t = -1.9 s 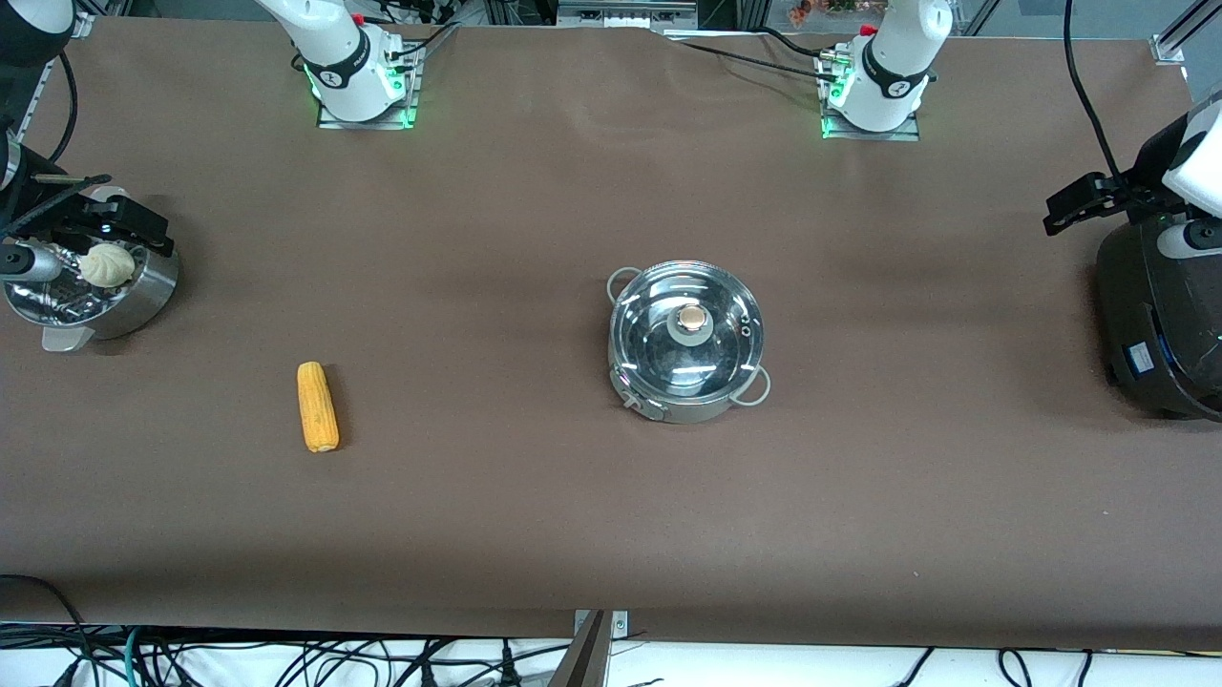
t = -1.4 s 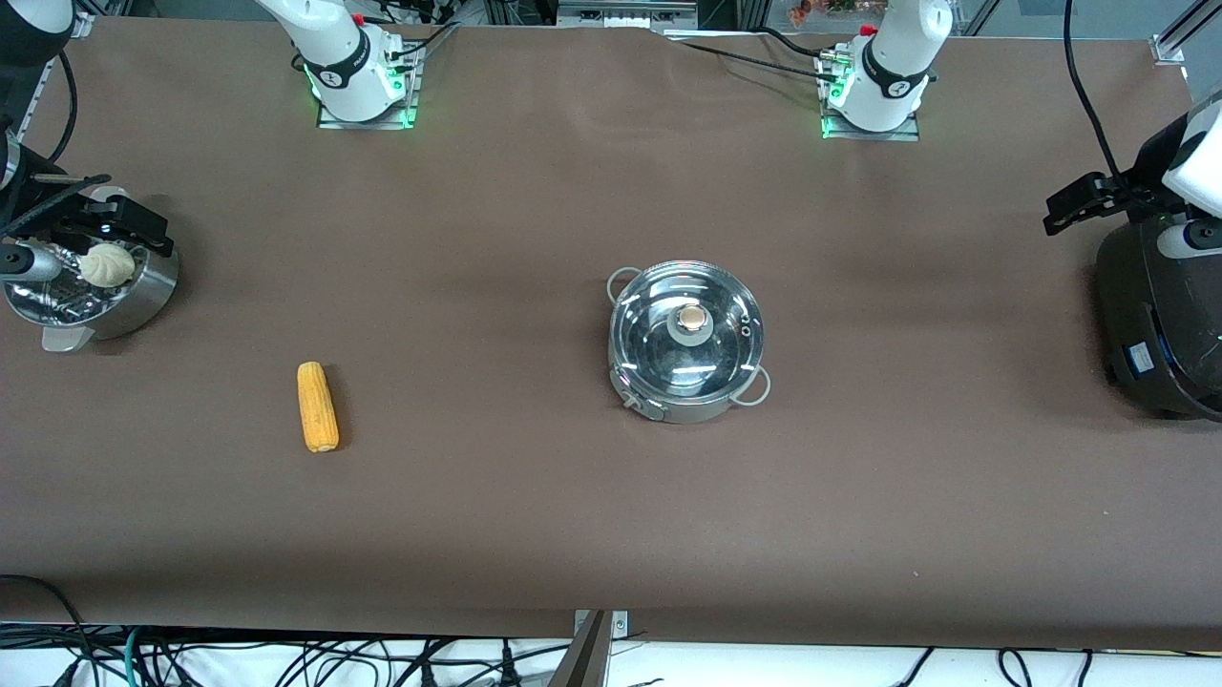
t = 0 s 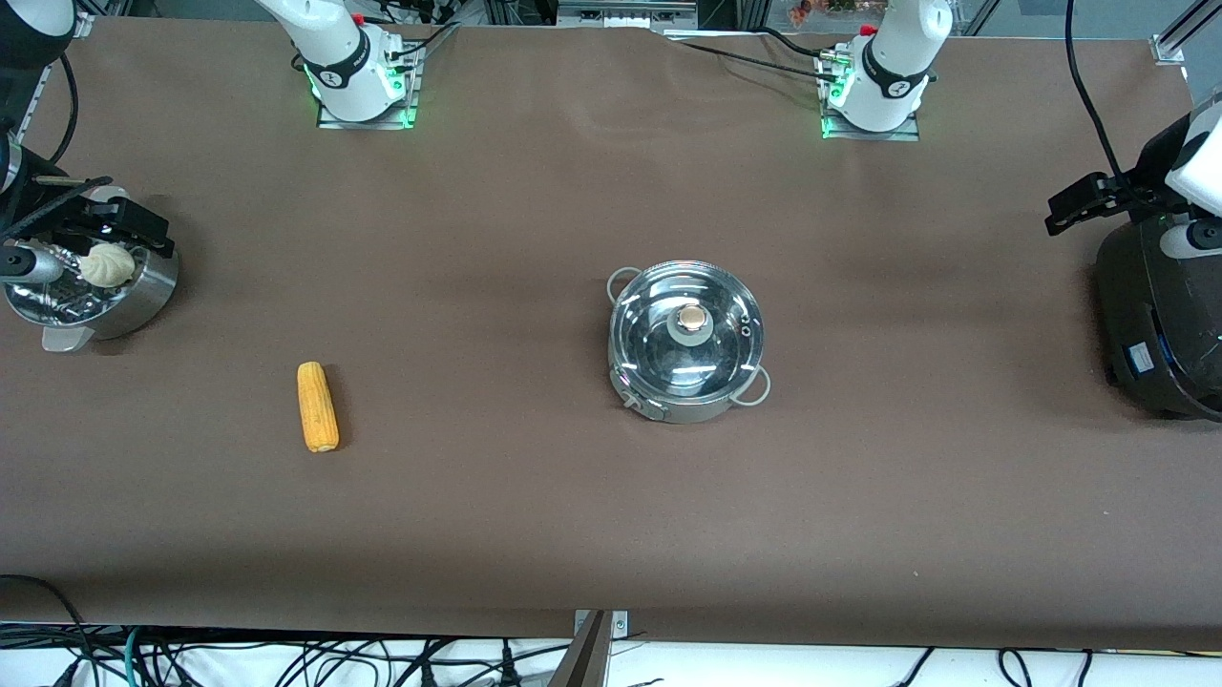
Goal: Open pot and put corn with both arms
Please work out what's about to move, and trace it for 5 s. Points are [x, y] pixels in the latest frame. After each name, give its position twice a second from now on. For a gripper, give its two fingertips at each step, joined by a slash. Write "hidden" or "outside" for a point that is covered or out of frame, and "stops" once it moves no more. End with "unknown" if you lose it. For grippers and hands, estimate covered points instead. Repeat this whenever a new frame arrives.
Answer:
robot's left gripper: [1051, 227]/[1128, 217] [1051, 227]/[1128, 217] [1051, 227]/[1129, 217] [1051, 227]/[1129, 217] [1046, 235]/[1123, 226] [1027, 234]/[1103, 227] [923, 247]/[993, 241] [784, 289]/[847, 284] [682, 290]/[740, 284] [660, 298]/[717, 294] [664, 314]/[720, 309]
robot's right gripper: [91, 249]/[166, 252] [91, 249]/[166, 252] [97, 261]/[171, 263] [120, 303]/[191, 305] [178, 358]/[242, 355] [253, 414]/[308, 405] [278, 436]/[329, 419] [280, 438]/[329, 418] [285, 431]/[333, 412] stops

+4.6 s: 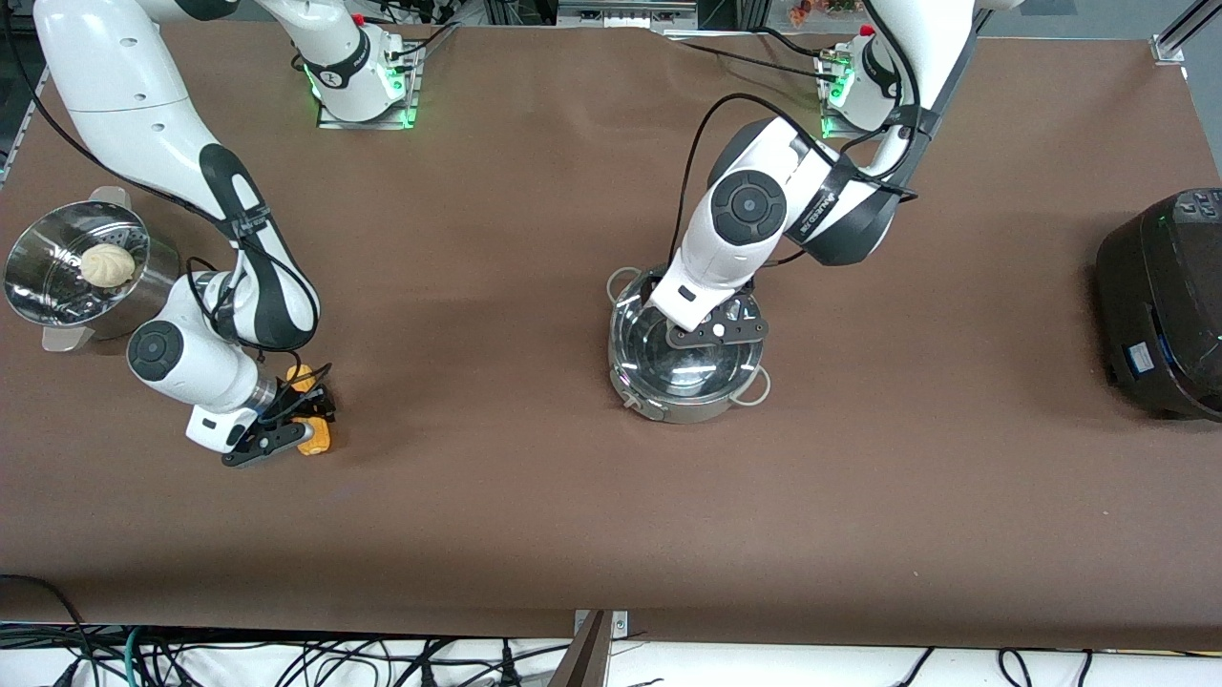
yellow corn cob: [307, 408] [307, 408] [306, 408] [300, 396] [306, 387] [325, 381] [361, 373] [391, 365] [498, 339] [626, 309] [667, 309]
glass lid with knob: [687, 328] [687, 328] [687, 328] [687, 328] [687, 328] [687, 328] [693, 326] [767, 324] [867, 342] [930, 361] [919, 370]
robot's left gripper: [660, 304]/[717, 299] [663, 315]/[719, 310] [663, 323]/[715, 319] [667, 324]/[713, 321] [666, 322]/[708, 319] [674, 322]/[704, 320] [677, 319]/[708, 317] [755, 312]/[788, 309] [863, 332]/[896, 334] [926, 350]/[957, 355] [915, 360]/[943, 365]
robot's right gripper: [297, 430]/[327, 417] [293, 428]/[322, 416] [297, 424]/[314, 417] [292, 413]/[306, 407] [297, 405]/[313, 400] [319, 399]/[335, 395] [351, 392]/[367, 389] [376, 385]/[393, 383] [486, 356]/[503, 356] [609, 323]/[626, 326] [655, 318]/[671, 319]

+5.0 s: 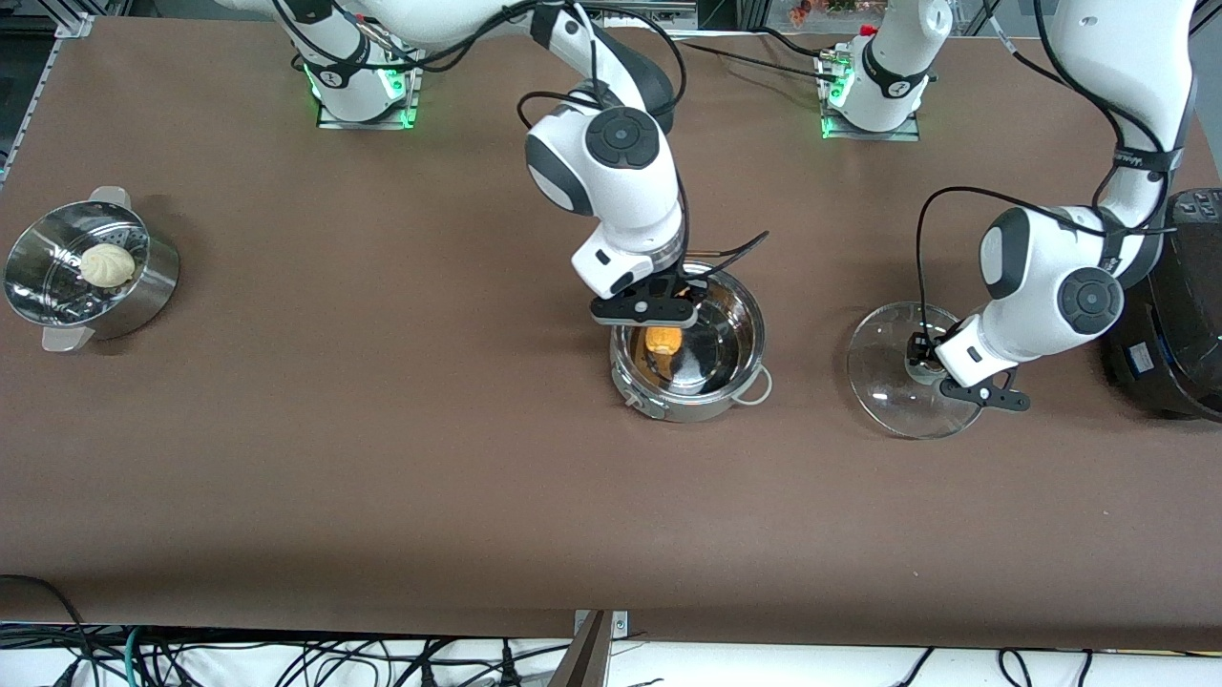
yellow corn cob: [668, 309] [684, 323] [685, 327] [688, 337] [692, 348] stops
robot's left gripper: [915, 360]/[943, 365] [916, 379]/[943, 383] [915, 380]/[951, 386] [916, 367]/[967, 375] [971, 330]/[1032, 339] [1038, 245]/[1113, 255] [1077, 191]/[1160, 202] [1076, 189]/[1159, 191] stops
robot's right gripper: [656, 318]/[673, 319] [672, 336]/[688, 336] [673, 341]/[689, 341] [670, 332]/[705, 331] [656, 324]/[712, 323] [558, 347]/[620, 345] [341, 388]/[408, 387] [142, 375]/[211, 381] [42, 295]/[109, 308] [46, 261]/[126, 270] [75, 247]/[156, 247]

